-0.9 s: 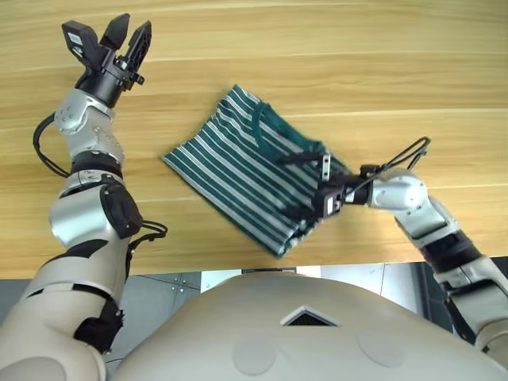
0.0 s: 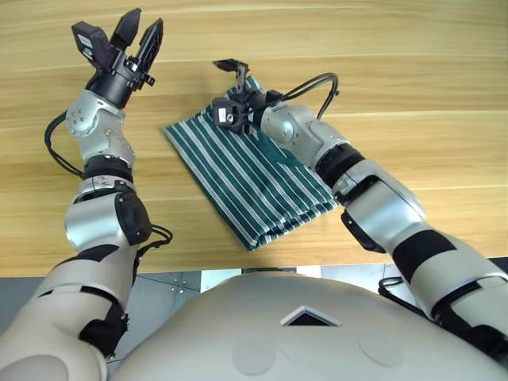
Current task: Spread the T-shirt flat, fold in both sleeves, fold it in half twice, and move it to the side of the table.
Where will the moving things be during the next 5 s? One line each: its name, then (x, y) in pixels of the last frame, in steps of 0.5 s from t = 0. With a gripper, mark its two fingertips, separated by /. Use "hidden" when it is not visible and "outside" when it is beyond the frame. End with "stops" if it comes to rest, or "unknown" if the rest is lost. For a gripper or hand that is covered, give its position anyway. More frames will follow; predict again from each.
green striped T-shirt: (249, 164) (260, 159) (270, 153) (275, 151) (275, 151) (275, 151) (275, 151) (275, 151) (279, 157) (283, 162) (286, 162)
left gripper: (140, 9)/(161, 19) (150, 16)/(172, 28) (161, 23)/(182, 38) (192, 68)/(207, 99) (229, 170)/(224, 203) (240, 186)/(230, 220) (240, 196)/(231, 219) (238, 209)/(234, 217) (239, 212)/(236, 215) (239, 198)/(236, 202) (237, 179)/(235, 183)
right gripper: (213, 63)/(216, 110) (244, 53)/(236, 101) (274, 44)/(256, 92) (323, 10)/(283, 72) (320, 166)/(317, 216) (316, 186)/(318, 228) (319, 191)/(321, 213) (319, 199)/(323, 208) (322, 213)/(325, 219) (329, 203)/(330, 210) (337, 174)/(336, 183)

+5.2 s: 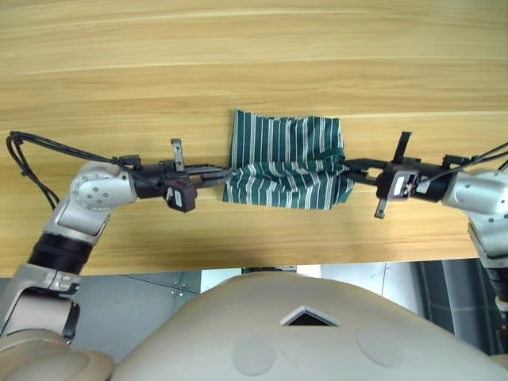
green striped T-shirt: (287, 163) (290, 138) (292, 124) (295, 147) (295, 181) (293, 170) (290, 147) (275, 127) (274, 125) (274, 125) (280, 118)
left gripper: (237, 171)/(235, 175) (244, 128)/(242, 133) (248, 108)/(246, 112) (233, 178)/(231, 182) (235, 225)/(233, 229) (240, 181)/(238, 185) (245, 116)/(243, 120) (235, 91)/(231, 99) (165, 15)/(188, 17) (187, 45)/(198, 48) (166, 21)/(171, 23)
right gripper: (340, 163)/(339, 171) (338, 131)/(337, 138) (339, 120)/(338, 126) (348, 191)/(347, 198) (359, 232)/(359, 239) (353, 193)/(352, 200) (342, 137)/(341, 142) (334, 98)/(328, 115) (380, 16)/(350, 27) (290, 43)/(278, 51) (257, 84)/(256, 89)

